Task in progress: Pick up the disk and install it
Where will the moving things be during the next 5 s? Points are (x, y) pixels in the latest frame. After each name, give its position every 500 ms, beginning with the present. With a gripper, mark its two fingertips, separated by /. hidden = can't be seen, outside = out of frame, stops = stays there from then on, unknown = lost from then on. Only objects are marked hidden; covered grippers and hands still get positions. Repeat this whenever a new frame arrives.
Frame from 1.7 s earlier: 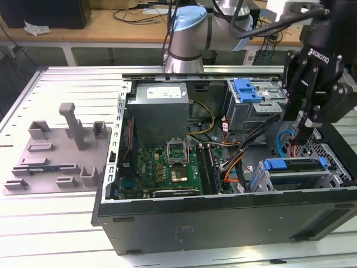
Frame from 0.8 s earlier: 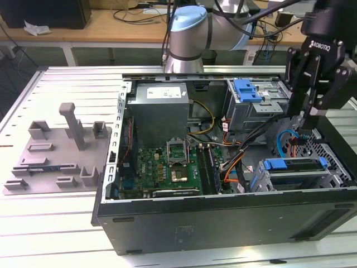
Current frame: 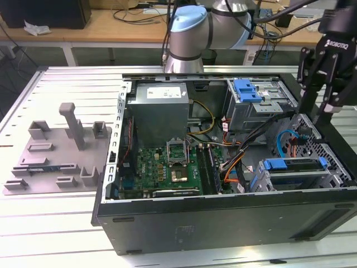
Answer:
gripper: (303, 115)/(317, 126) (311, 113)/(327, 124) (309, 108)/(324, 116) (306, 108)/(320, 116) (305, 110)/(319, 118) (304, 108)/(318, 116) (302, 102)/(316, 109) (301, 104)/(313, 111) (296, 106)/(305, 113) (305, 108)/(313, 114) (308, 109)/(317, 115)

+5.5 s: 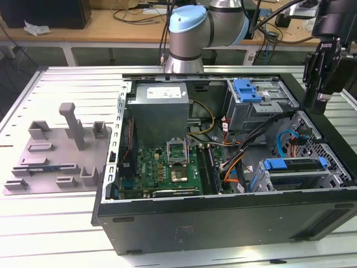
gripper: (307, 109)/(315, 115) (307, 111)/(315, 116) (307, 111)/(315, 117) (303, 114)/(311, 120) (303, 116)/(312, 122) (305, 122)/(314, 128) (304, 123)/(313, 129) (303, 123)/(311, 130) (303, 126)/(308, 130) stops

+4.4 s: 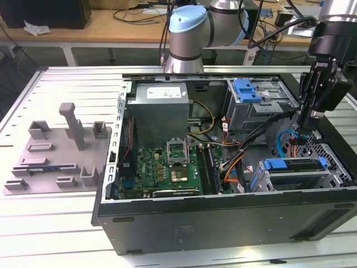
black SATA power connector: (305, 131) (305, 131) (305, 131) (305, 131) (304, 131) (304, 131) (304, 130) (304, 128) (305, 124) (310, 117) (312, 118)
gripper: (303, 126)/(308, 130) (302, 127)/(307, 131) (302, 128)/(307, 132) (301, 129)/(307, 133) (303, 131)/(304, 132) (302, 132)/(304, 133) (302, 130)/(304, 131) (303, 125)/(305, 127) (303, 124)/(305, 125) (310, 114)/(312, 115) (312, 115)/(313, 116)

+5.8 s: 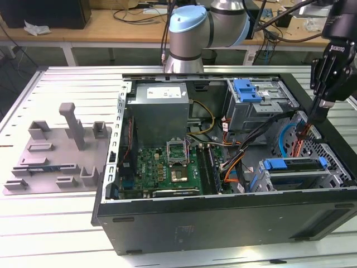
black SATA power connector: (315, 122) (315, 126) (315, 131) (317, 138) (317, 142) (317, 144) (319, 145) (317, 145) (316, 145) stops
gripper: (314, 119)/(315, 121) (315, 123)/(316, 125) (314, 128)/(316, 130) (316, 136)/(318, 138) (315, 141)/(317, 144) (317, 142)/(319, 144) (318, 143)/(320, 145) (311, 144)/(314, 147) (311, 142)/(313, 145) (313, 144)/(315, 146) (313, 144)/(315, 147)

